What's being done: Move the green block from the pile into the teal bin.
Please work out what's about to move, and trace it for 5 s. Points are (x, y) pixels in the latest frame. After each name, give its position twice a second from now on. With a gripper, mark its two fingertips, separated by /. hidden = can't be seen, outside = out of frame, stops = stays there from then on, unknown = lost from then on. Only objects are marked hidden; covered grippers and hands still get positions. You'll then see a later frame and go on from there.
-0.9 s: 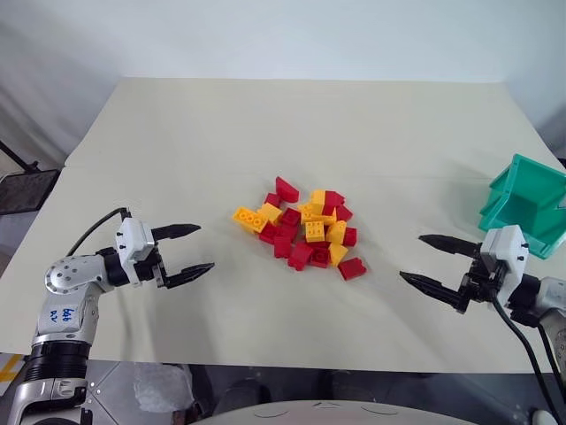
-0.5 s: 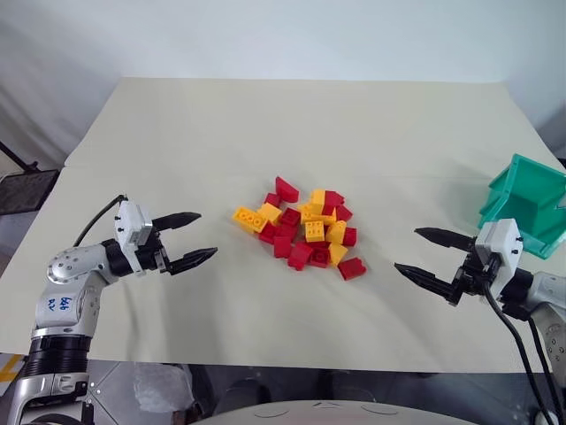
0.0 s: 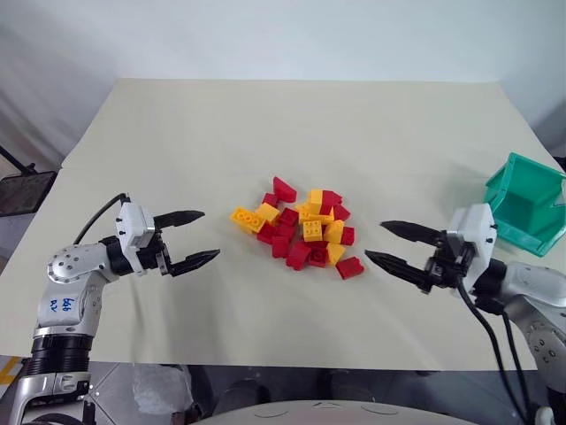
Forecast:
long yellow brick: (317, 215) (312, 215) (312, 185) (312, 156) (313, 155) (315, 154) (322, 154) (321, 154) (321, 153) (315, 154) (312, 154)
square yellow brick: (312, 230) (309, 230) (305, 198) (302, 192) hidden (328, 170) (333, 171) (332, 170) hidden hidden (324, 170)
yellow and red block: (320, 201) (316, 200) (323, 188) (349, 179) (359, 180) (364, 181) (371, 182) (369, 182) (370, 181) hidden hidden
rounded yellow block: (333, 231) (330, 231) hidden (337, 214) hidden (351, 212) (356, 212) (355, 212) (355, 212) (351, 212) (348, 212)
left gripper: (205, 213)/(220, 251) (218, 222)/(224, 267) (220, 223)/(228, 267) (222, 221)/(231, 264) (222, 217)/(231, 261) (223, 210)/(233, 255) (222, 209)/(231, 253) (220, 207)/(228, 251) (229, 214)/(237, 259) stops
right gripper: (380, 224)/(363, 251) (292, 248)/(289, 252) (304, 209)/(302, 212) (318, 192)/(317, 195) (292, 184)/(291, 187) (313, 186)/(309, 191) (390, 205)/(376, 227) (391, 195)/(373, 230) (315, 194)/(302, 224) (305, 193)/(297, 223) (298, 197)/(290, 230)

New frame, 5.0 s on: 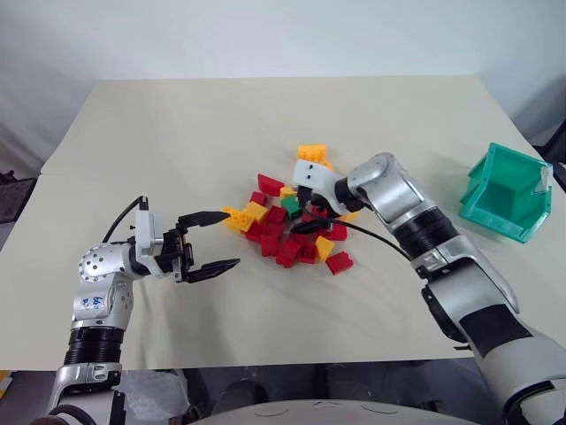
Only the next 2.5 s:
green block: (293, 206) (288, 209) (327, 179) (533, 160) hidden hidden
long yellow brick: (312, 154) (314, 154) (317, 154) (324, 154) stops
square yellow brick: (324, 170) (326, 170) (330, 170) (334, 171) (337, 171) (340, 171)
rounded yellow block: (348, 212) (349, 212) (353, 212) (358, 212) stops
left gripper: (231, 214)/(241, 259) (230, 212)/(241, 257) (249, 203)/(259, 248) (321, 178)/(334, 222) (313, 175)/(328, 216) (286, 184)/(302, 221)
right gripper: (298, 197)/(290, 230) (288, 200)/(285, 222) (330, 174)/(321, 192) (531, 161)/(515, 174) (514, 161)/(484, 178) (467, 172)/(433, 198)

